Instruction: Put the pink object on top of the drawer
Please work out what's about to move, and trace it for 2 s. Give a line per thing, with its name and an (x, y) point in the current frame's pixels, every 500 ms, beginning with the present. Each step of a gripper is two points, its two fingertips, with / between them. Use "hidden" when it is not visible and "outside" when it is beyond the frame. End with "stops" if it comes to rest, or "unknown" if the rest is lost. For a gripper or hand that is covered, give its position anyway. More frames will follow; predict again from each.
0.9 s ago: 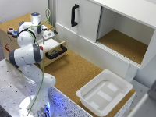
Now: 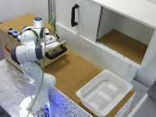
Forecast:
pink block: hidden hidden (42, 38) (42, 33) (42, 28)
gripper: (46, 43)/(38, 46) (43, 43)/(40, 45) (43, 37)/(40, 38) (42, 28)/(39, 30) (41, 24)/(39, 26)

